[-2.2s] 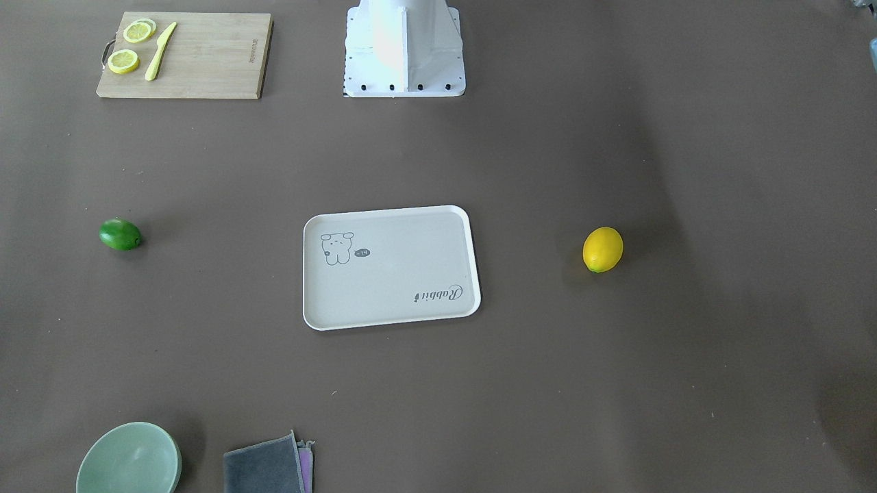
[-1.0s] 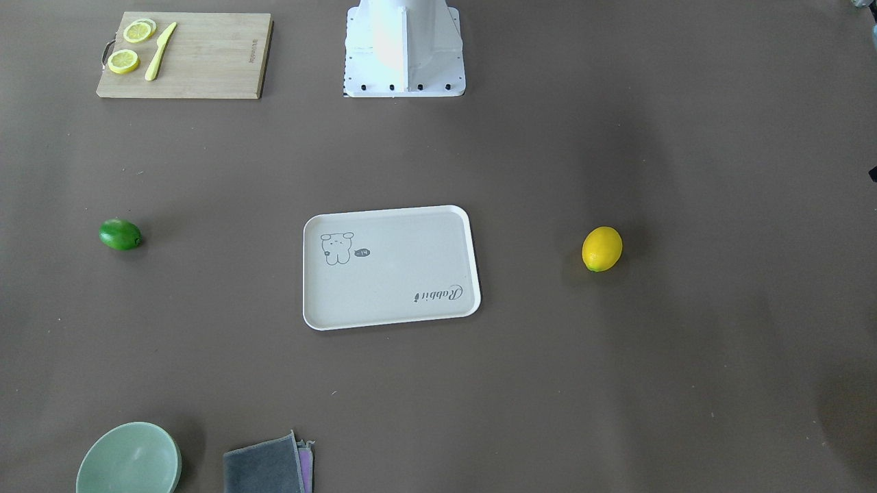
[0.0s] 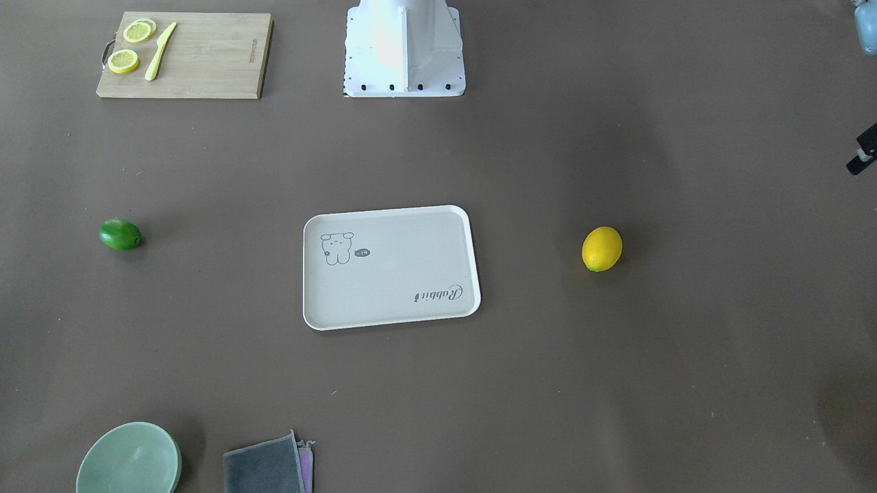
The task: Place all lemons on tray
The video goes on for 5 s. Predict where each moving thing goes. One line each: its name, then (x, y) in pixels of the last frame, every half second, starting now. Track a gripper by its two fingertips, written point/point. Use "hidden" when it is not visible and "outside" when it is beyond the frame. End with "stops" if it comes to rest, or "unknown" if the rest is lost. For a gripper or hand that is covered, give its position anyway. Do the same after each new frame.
yellow lemon: (603, 249) (603, 249) (603, 249) (603, 249) (603, 249) (557, 248) (508, 246) (459, 244) (438, 240) (419, 237) (417, 245)
left gripper: outside (59, 219)/(0, 241) (84, 223)/(34, 243) (112, 227)/(70, 245) (139, 231)/(107, 248) (155, 234)/(126, 249) (170, 238)/(144, 251) (185, 241)/(162, 252) (167, 234)/(132, 253) (147, 227)/(100, 253) (147, 229)/(107, 251)
right gripper: (850, 171)/(876, 197) (711, 199)/(763, 224) (663, 212)/(715, 237) (623, 224)/(672, 250) (584, 236)/(629, 262) (537, 238)/(579, 261) (490, 240)/(528, 258) (443, 241)/(477, 256) (422, 238)/(456, 252) (403, 234)/(437, 248) (398, 237)/(437, 250)

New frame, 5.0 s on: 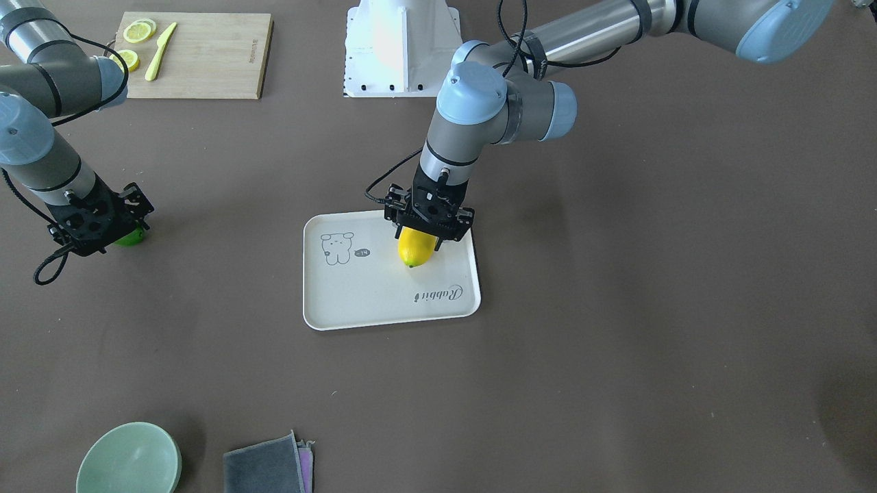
green lime: (125, 231) (155, 230) hidden hidden hidden hidden (349, 268) (354, 267) stops
left gripper: (147, 229)/(107, 251) (177, 227)/(143, 249) (270, 240)/(234, 260) (366, 253)/(327, 273) (246, 254)/(206, 274) (126, 255)/(85, 275) (42, 256)/(0, 275) outside outside outside outside
right gripper: (397, 237)/(437, 251) (420, 251)/(474, 267) (493, 251)/(547, 270) (570, 250)/(623, 271) (640, 231)/(695, 250) (710, 211)/(766, 230) (777, 190)/(828, 208) (836, 167)/(865, 187) (864, 154)/(876, 174) stops

